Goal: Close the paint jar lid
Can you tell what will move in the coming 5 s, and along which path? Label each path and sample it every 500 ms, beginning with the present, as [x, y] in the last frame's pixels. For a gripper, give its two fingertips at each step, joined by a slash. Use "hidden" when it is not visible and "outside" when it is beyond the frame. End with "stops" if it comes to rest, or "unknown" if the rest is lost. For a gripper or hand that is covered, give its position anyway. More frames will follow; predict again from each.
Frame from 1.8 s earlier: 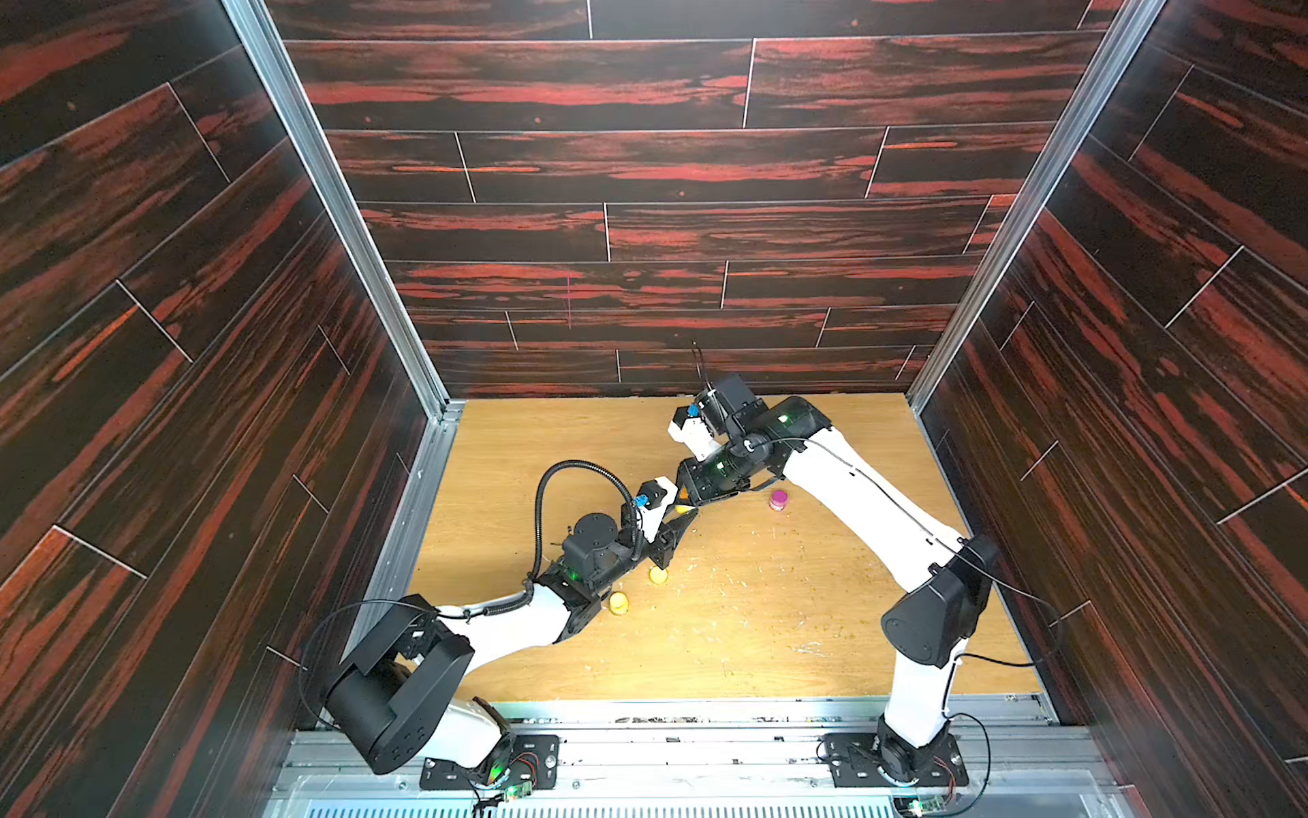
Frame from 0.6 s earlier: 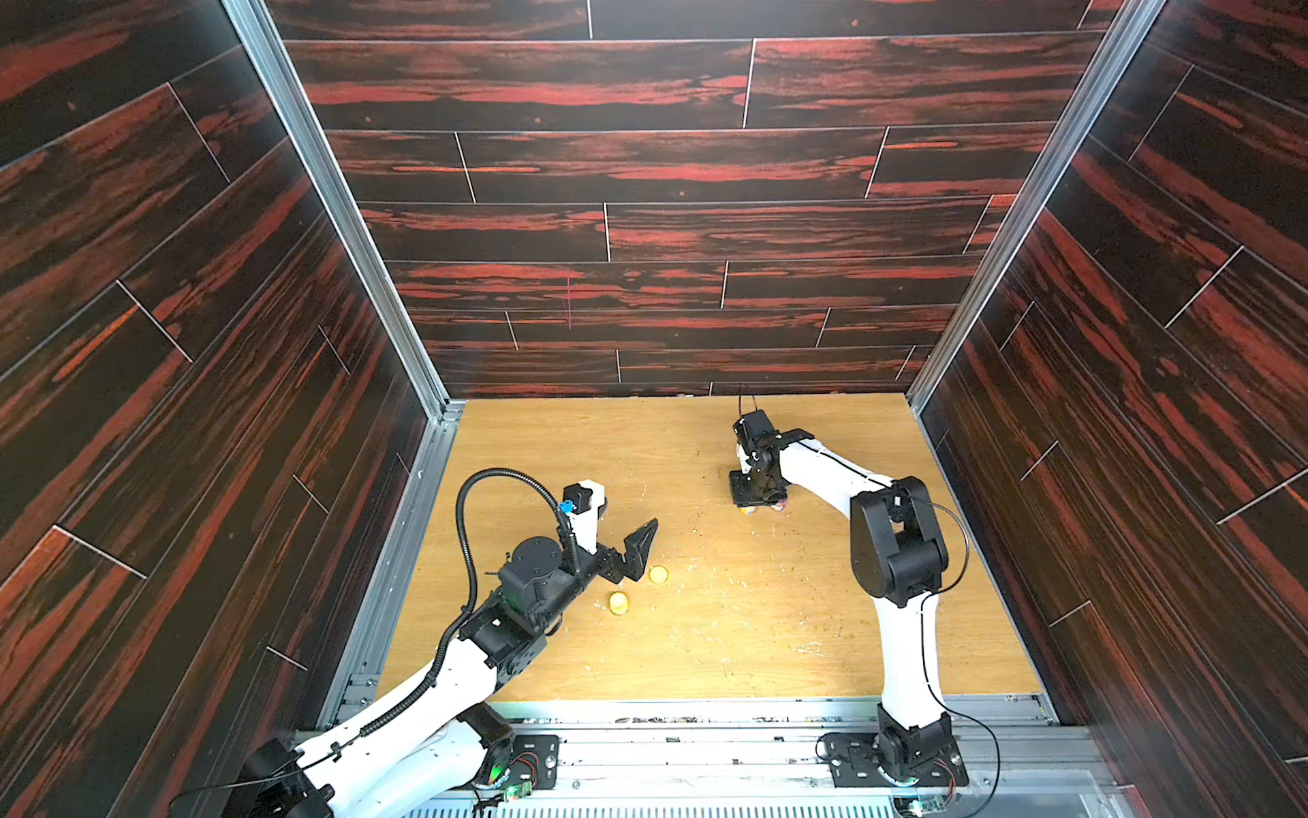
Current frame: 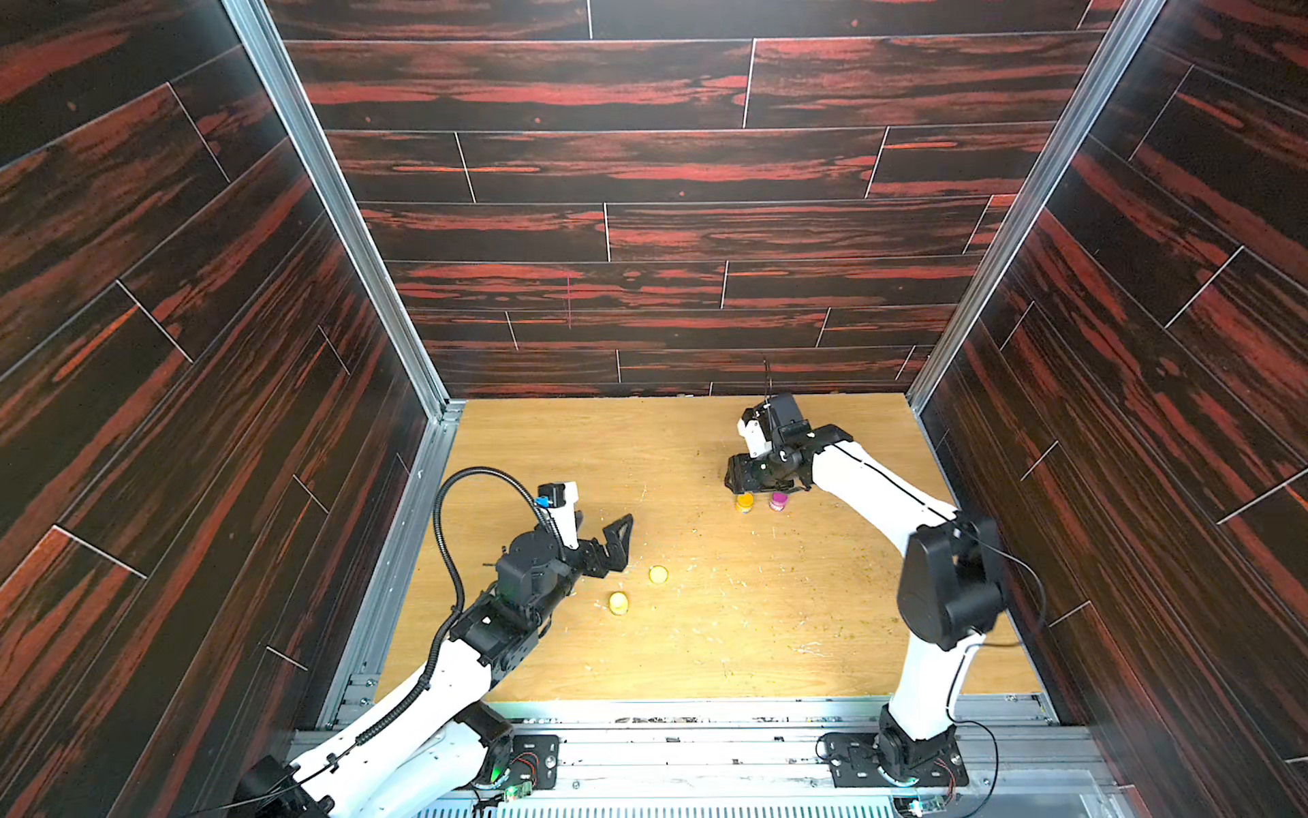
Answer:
yellow paint jar: [617, 603] [617, 603] [617, 603] [617, 603] [617, 603] hidden hidden hidden hidden [701, 476] [690, 492]
robot's left gripper: [581, 514]/[629, 518] [537, 515]/[583, 498] [535, 515]/[582, 499] [536, 514]/[583, 499] [536, 513]/[583, 499] [534, 512]/[581, 498] [534, 512]/[581, 498] [535, 508]/[582, 495] [567, 466]/[612, 467] [637, 458]/[675, 487] [668, 476]/[696, 508]
robot's right gripper: [726, 483]/[751, 481] [650, 602]/[667, 584] [621, 616]/[636, 594] [615, 613]/[629, 591] [613, 608]/[623, 590] [611, 604]/[619, 590] [612, 608]/[621, 594] [615, 599]/[623, 589] [673, 520]/[682, 514] [696, 468]/[705, 466] [683, 488]/[691, 487]

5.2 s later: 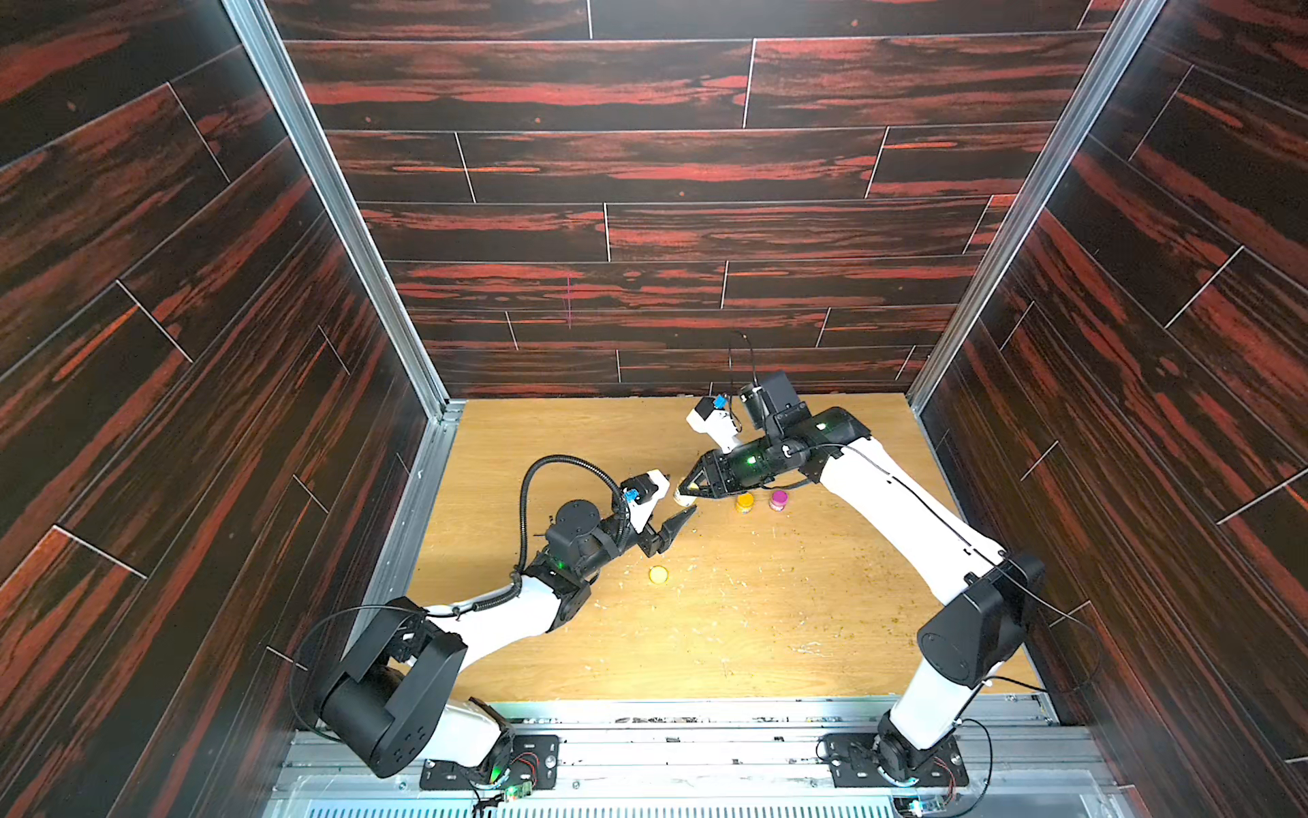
yellow paint jar: [687, 497] [685, 501] [679, 496] [674, 490] [638, 466] [626, 463] [623, 462] [623, 462] [623, 462] [640, 465] [674, 478]
robot's left gripper: [670, 479]/[694, 507] [673, 486]/[692, 508] [676, 494]/[689, 510] [671, 488]/[684, 503] [633, 466]/[648, 477] [619, 460]/[635, 471] [617, 461]/[634, 472] [617, 462]/[633, 473] [616, 462]/[633, 473] [626, 465]/[642, 476] [678, 482]/[691, 498]
robot's right gripper: [682, 490]/[690, 489] [681, 495]/[689, 494] [679, 496]/[687, 495] [686, 488]/[707, 484] [705, 548]/[729, 541] [656, 585]/[679, 573] [650, 579]/[673, 565] [654, 580]/[671, 569] [657, 579]/[670, 570] [701, 547]/[715, 543] [740, 476]/[750, 476]

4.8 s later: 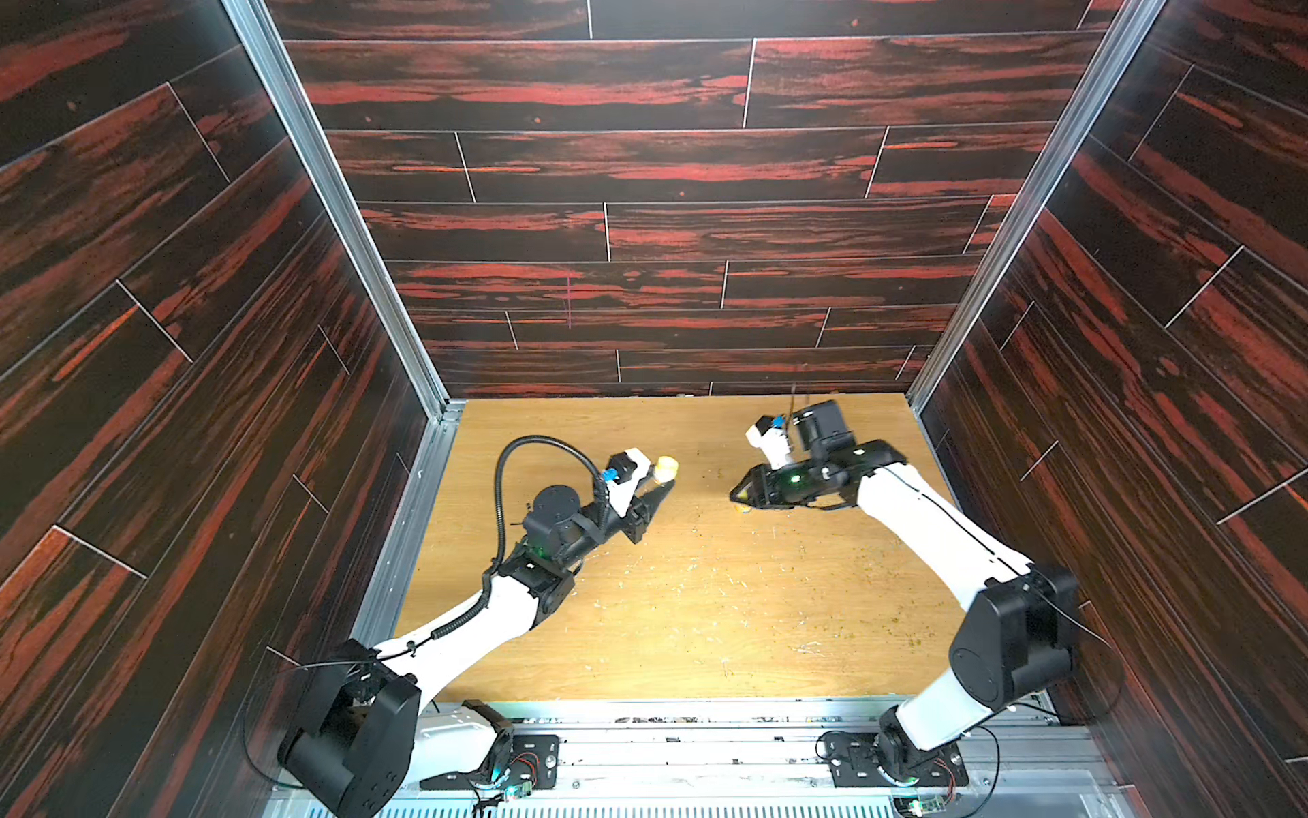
yellow paint jar: [664, 470] [689, 489] [698, 498] [697, 500] [694, 503] [690, 509] [687, 515] [681, 521] [676, 521] [674, 499] [674, 499]
yellow jar lid: hidden [730, 472] [721, 479] [708, 490] [701, 497] [696, 504] [693, 511] [688, 517] [685, 517] [679, 493] [679, 493]
robot's left gripper: [660, 469]/[673, 483] [689, 489]/[700, 506] [694, 492]/[704, 510] [694, 495]/[704, 513] [692, 499]/[702, 516] [689, 506]/[699, 523] [688, 512]/[698, 529] [683, 522]/[692, 539] [676, 518]/[686, 534] [660, 500]/[672, 513] [670, 497]/[685, 511]
robot's right gripper: [731, 497]/[743, 497] [733, 469]/[740, 469] [715, 483]/[721, 482] [706, 493]/[712, 491] [701, 498]/[707, 495] [695, 507]/[702, 503] [694, 515]/[700, 508] [688, 528]/[693, 520] [680, 524]/[685, 516] [660, 504]/[671, 502] [661, 507]/[682, 504]

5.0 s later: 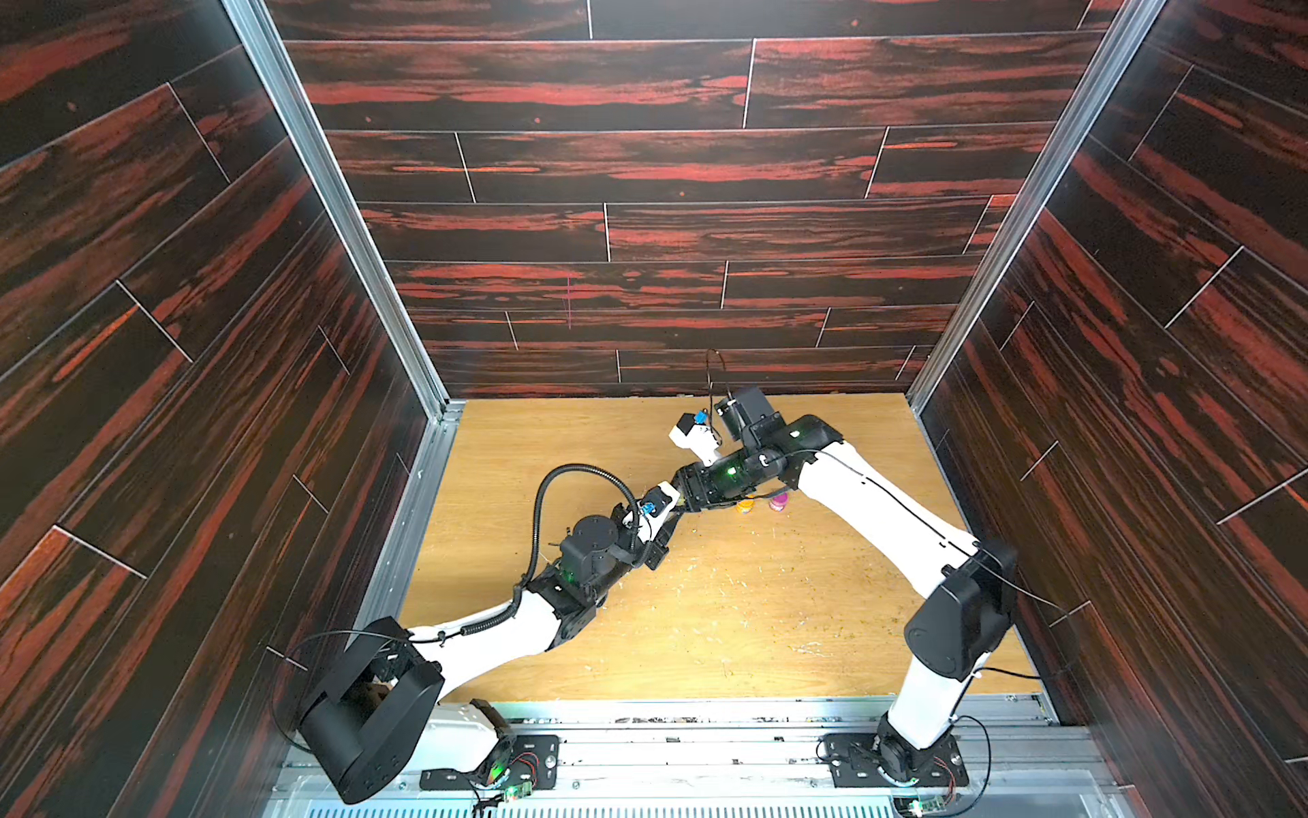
yellow paint jar: [674, 499] [685, 515] [692, 521] [694, 521] [690, 521] [685, 507] stops
yellow jar lid: [679, 493] [689, 509] [694, 517] [696, 517] [694, 517] [689, 501] [686, 493] [685, 497] [687, 501] [687, 503] [684, 492]
robot's left gripper: [670, 497]/[685, 511] [681, 509]/[695, 523] [688, 518]/[700, 533] [692, 519]/[703, 534] [692, 519]/[703, 533] [683, 506]/[696, 519] [674, 484]/[689, 495] [679, 500]/[692, 513] [681, 505]/[693, 518] [681, 504]/[693, 517] [678, 489]/[692, 500]
robot's right gripper: [661, 507]/[682, 504] [682, 509]/[702, 503] [701, 509]/[715, 493] [699, 519]/[713, 502] [696, 522]/[707, 508] [683, 506]/[694, 501] [686, 487]/[709, 482] [692, 486]/[708, 469] [682, 501]/[695, 484] [679, 503]/[689, 491] [673, 484]/[683, 480]

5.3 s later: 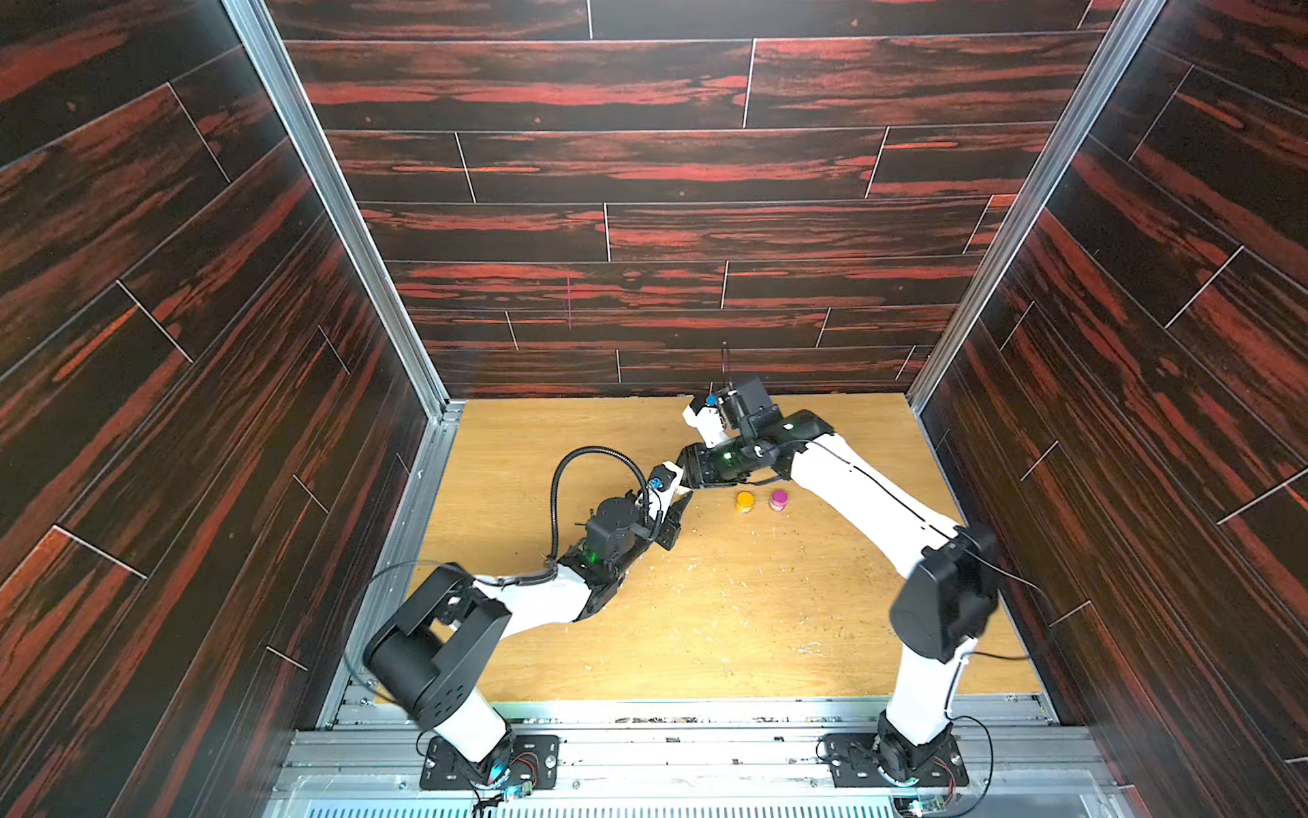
robot's left gripper: [676, 483]/[690, 493] [677, 494]/[689, 508] [680, 503]/[692, 517] [681, 503]/[693, 517] [673, 490]/[688, 500] [674, 491]/[688, 504] [686, 507]/[697, 522] [687, 509]/[698, 523] [681, 502]/[694, 515] [676, 485]/[690, 498] [682, 503]/[694, 517]
robot's right gripper: [671, 477]/[690, 477] [694, 473]/[711, 455] [682, 502]/[694, 483] [678, 503]/[685, 492] [663, 484]/[681, 481] [699, 470]/[718, 454] [685, 504]/[697, 485] [682, 511]/[691, 497] [673, 500]/[683, 494] [678, 477]/[700, 469] [692, 492]/[708, 474]

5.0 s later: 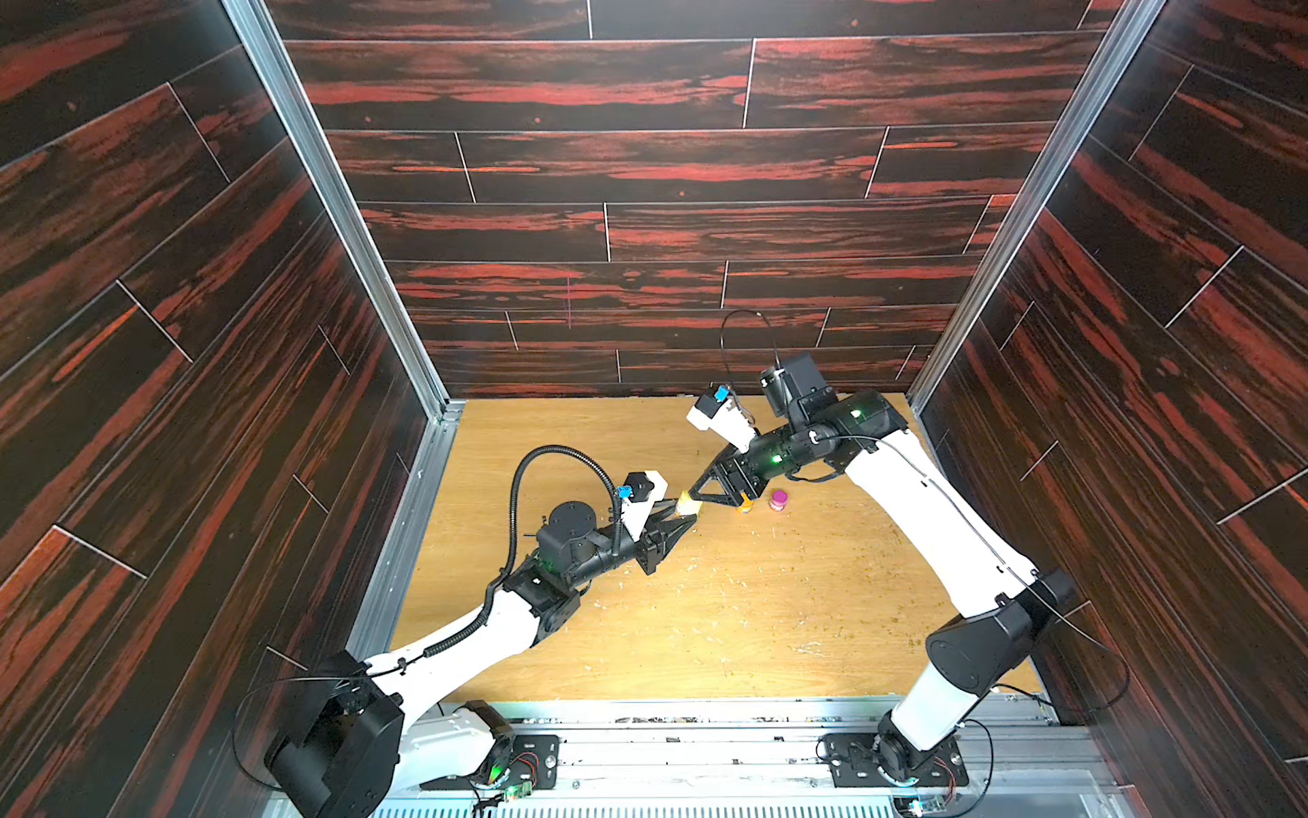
robot's left gripper: [682, 503]/[694, 518] [684, 506]/[695, 520] [678, 502]/[691, 515] [674, 490]/[689, 500] [675, 493]/[690, 504] [659, 486]/[692, 506] [613, 493]/[663, 512] [582, 497]/[635, 512] [553, 497]/[610, 503] [447, 507]/[503, 488] [462, 516]/[516, 503]
robot's right gripper: [692, 494]/[707, 476] [684, 508]/[694, 494] [673, 502]/[684, 496] [668, 482]/[694, 480] [666, 493]/[688, 489] [676, 499]/[689, 497] [697, 501]/[711, 498] [700, 501]/[716, 498] [709, 474]/[746, 467] [846, 484]/[902, 492] [849, 515]/[902, 521]

